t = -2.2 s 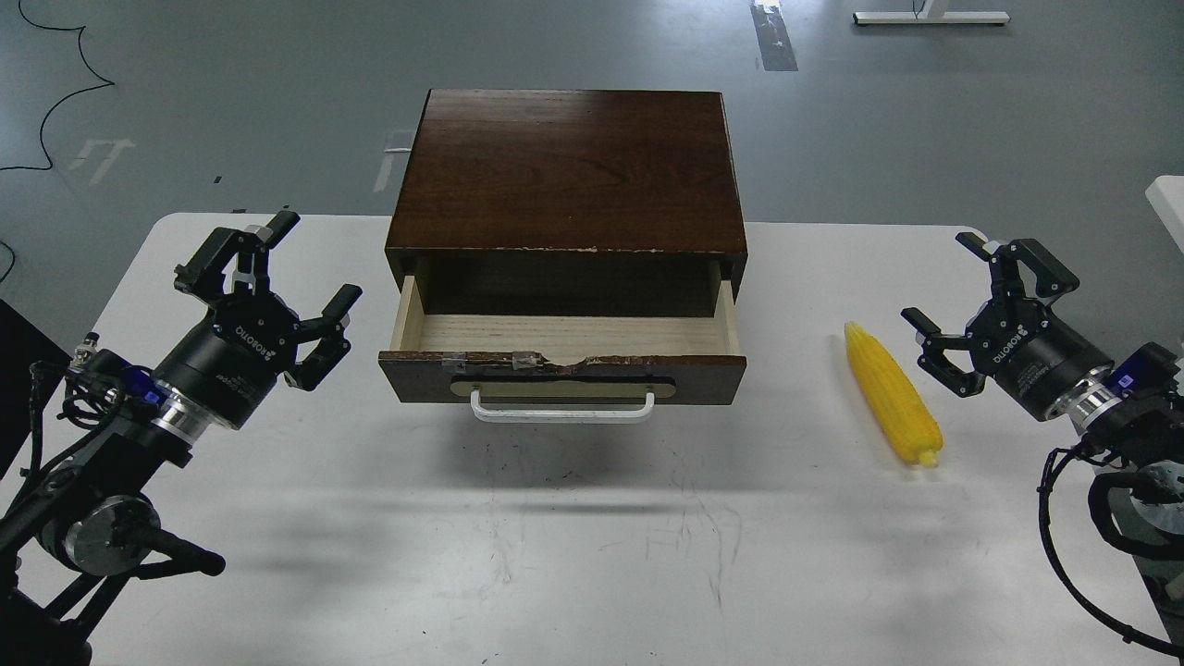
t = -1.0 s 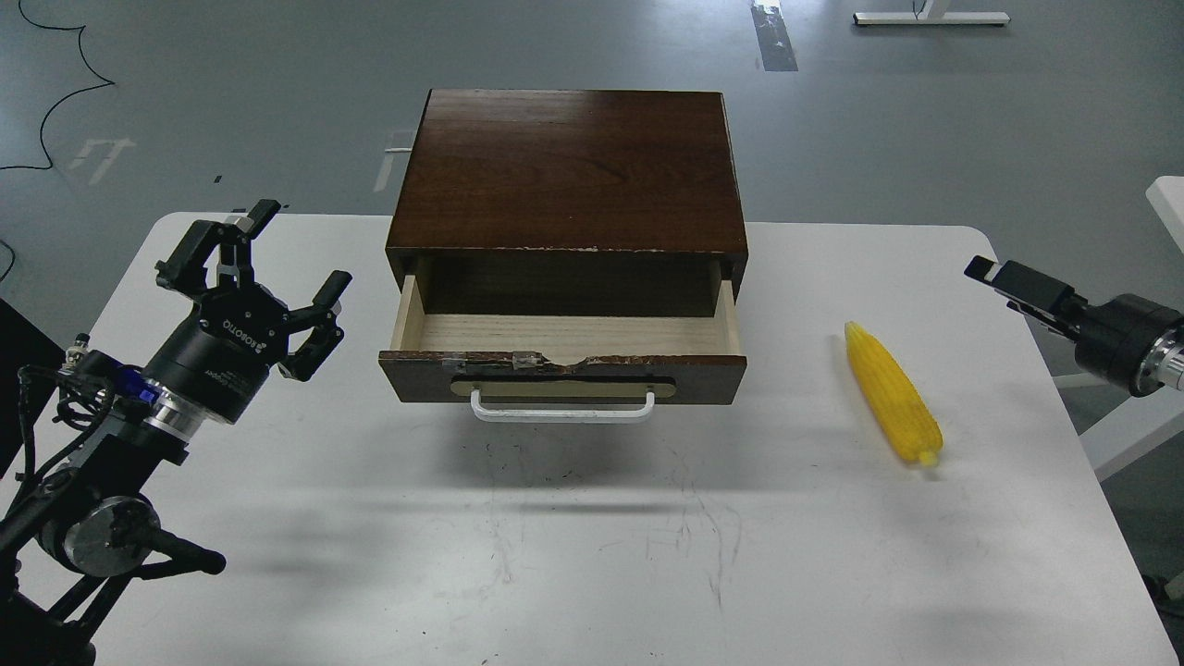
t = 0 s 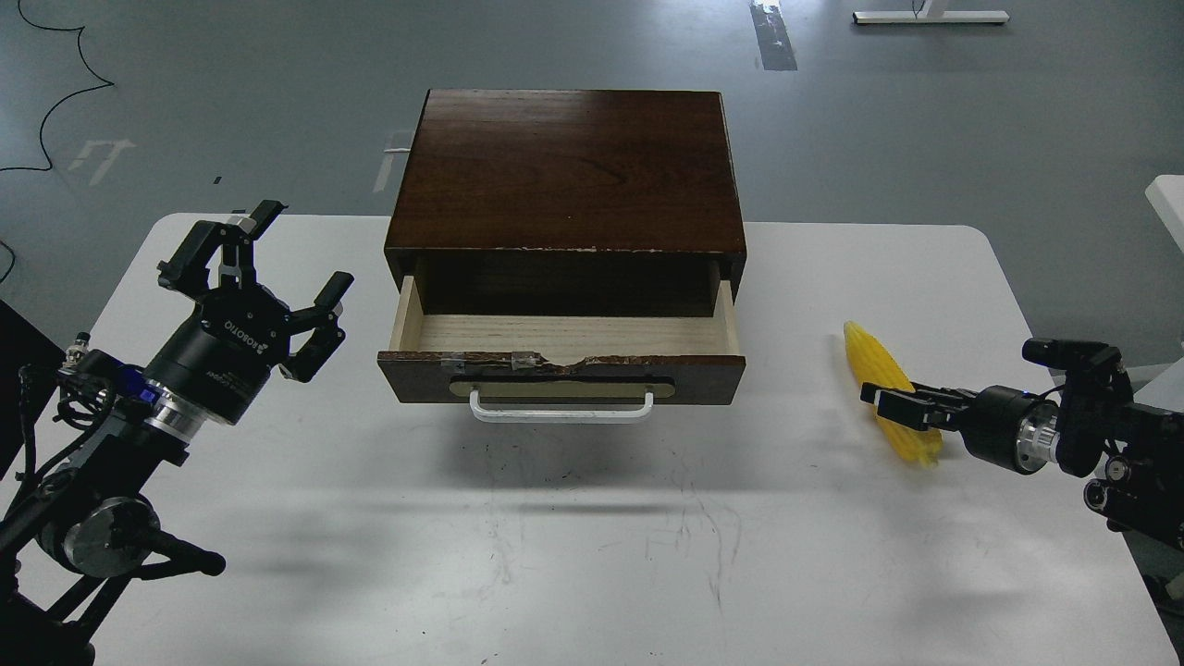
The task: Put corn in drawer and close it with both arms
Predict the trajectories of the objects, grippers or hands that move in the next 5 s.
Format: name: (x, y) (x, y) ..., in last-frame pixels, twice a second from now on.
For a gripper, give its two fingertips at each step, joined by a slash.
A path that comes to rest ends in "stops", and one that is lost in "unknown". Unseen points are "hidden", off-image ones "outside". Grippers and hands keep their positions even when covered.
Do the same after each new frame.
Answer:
yellow corn cob: (892, 394) (851, 261) (695, 176) (560, 247) (553, 299) (561, 318) (565, 325) (565, 337) stops
robot's left gripper: (261, 198)/(332, 263) (261, 197)/(332, 262) (260, 196)/(331, 261) (258, 194)/(329, 259) (254, 192)/(325, 257) (253, 191)/(325, 256) (255, 193)/(327, 258) (251, 196)/(323, 260) (273, 55)/(332, 125) (613, 370)/(586, 335) (633, 475)/(633, 475)
robot's right gripper: (870, 391)/(889, 391) (844, 267)/(850, 267) (628, 125)/(637, 119) (561, 284)/(566, 268) (557, 338)/(572, 272) (538, 289)/(567, 211) outside/(738, 32) (893, 131)/(854, 204) (903, 193)/(857, 261) (910, 221)/(866, 288) (916, 231)/(871, 297)

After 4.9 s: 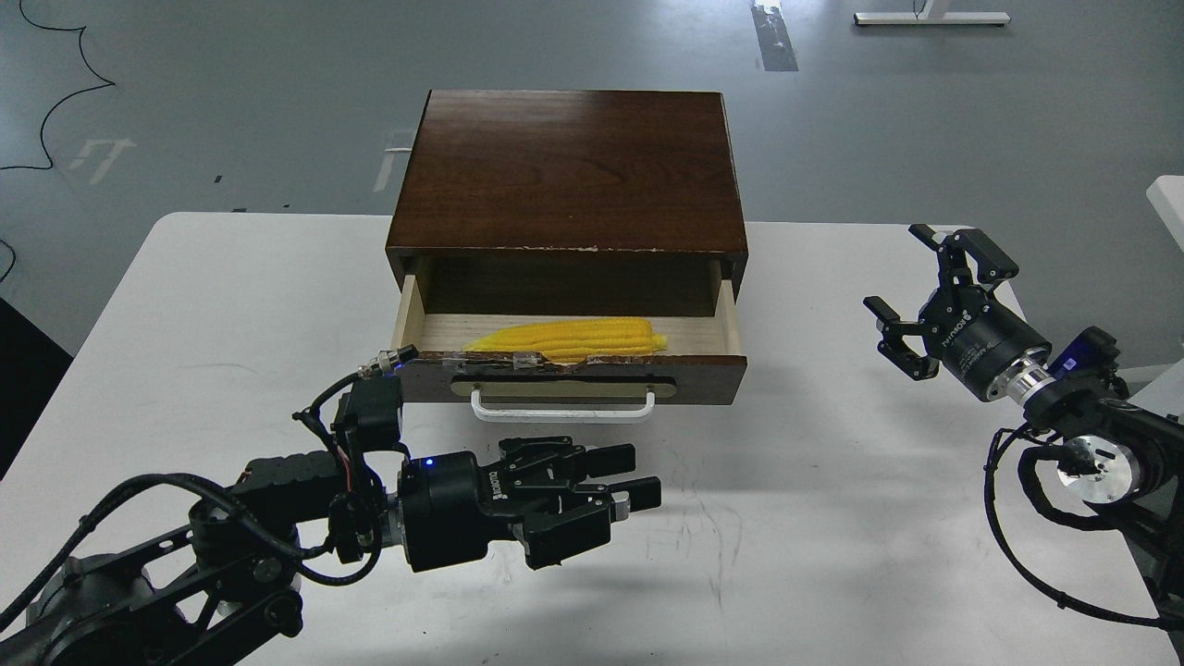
yellow corn cob: (566, 342) (566, 342) (566, 342) (566, 340) (564, 325) (563, 302) hidden hidden hidden hidden hidden
wooden drawer with white handle: (562, 340) (562, 340) (562, 340) (562, 338) (561, 325) (561, 306) (562, 287) (564, 269) stops
robot's left gripper: (651, 471)/(651, 471) (557, 447)/(557, 447) (537, 434)/(537, 434) (528, 421)/(528, 421) (523, 398)/(523, 398) (520, 375)/(520, 375) (507, 344)/(507, 344) (502, 325)/(502, 325) (497, 315)/(497, 315) (517, 365)/(517, 365) (417, 285)/(434, 334)

